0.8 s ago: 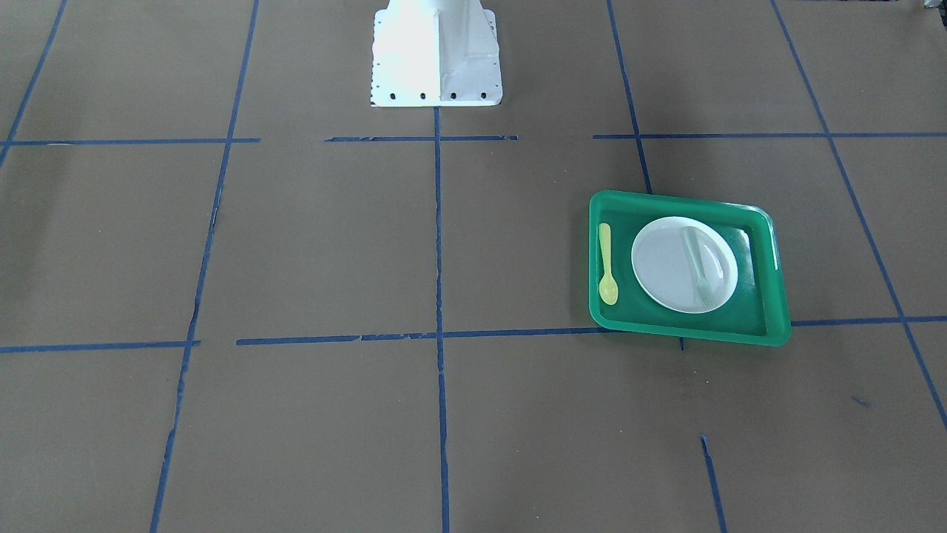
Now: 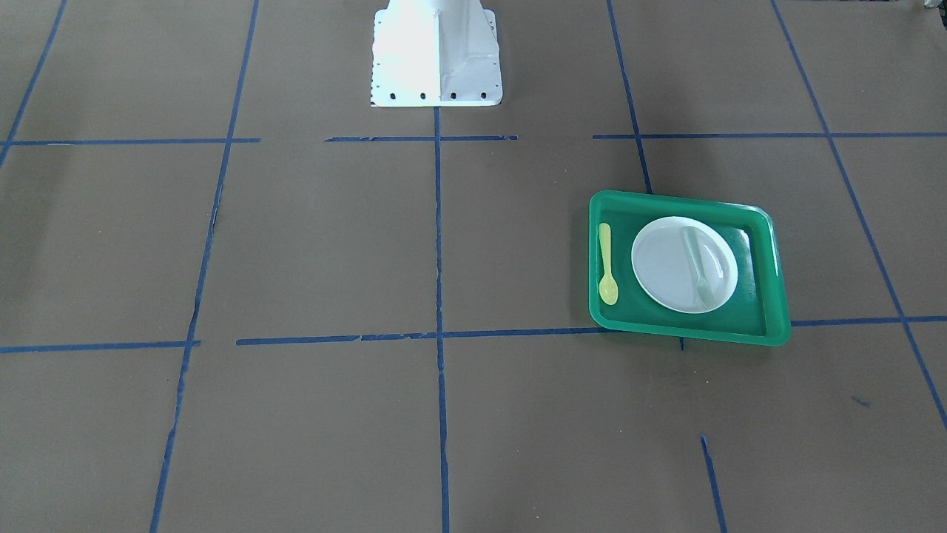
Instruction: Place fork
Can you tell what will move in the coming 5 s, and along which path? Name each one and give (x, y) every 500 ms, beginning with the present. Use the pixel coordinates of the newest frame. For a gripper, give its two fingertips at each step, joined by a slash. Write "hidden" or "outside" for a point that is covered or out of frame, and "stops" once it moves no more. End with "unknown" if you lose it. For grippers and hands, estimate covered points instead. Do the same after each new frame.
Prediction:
robot's left gripper: outside outside/(900, 198) (836, 244)/(782, 233) (770, 255)/(720, 248) (732, 258)/(685, 254) (717, 256)/(677, 253) (713, 257)/(681, 255) (708, 256)/(680, 255) (702, 256)/(683, 255) stops

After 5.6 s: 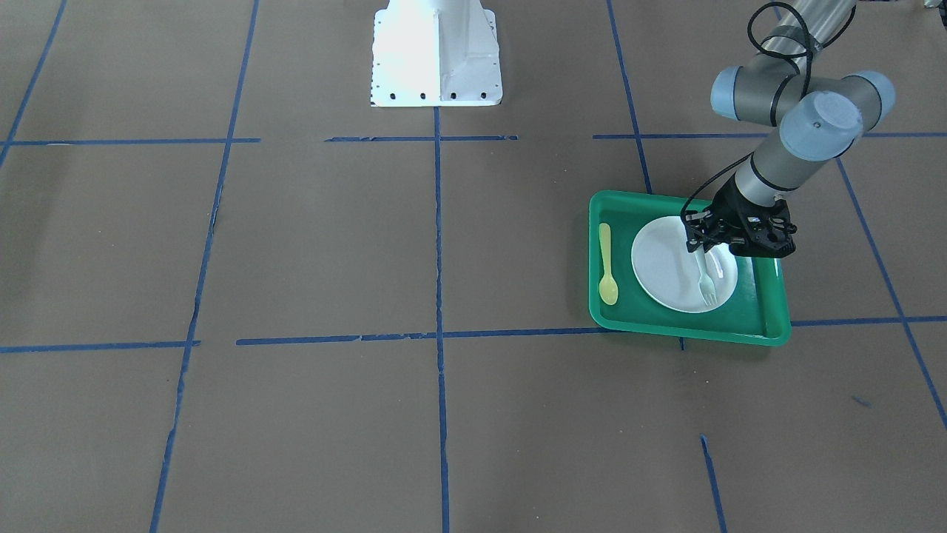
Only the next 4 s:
pale green plastic fork: (703, 269) (730, 271) (756, 272) (752, 273) stops
robot's left gripper: (704, 252)/(694, 251) (744, 254)/(733, 253) (751, 252)/(740, 251) (762, 254)/(732, 250) (795, 252)/(746, 247) (935, 224)/(877, 217) outside outside outside

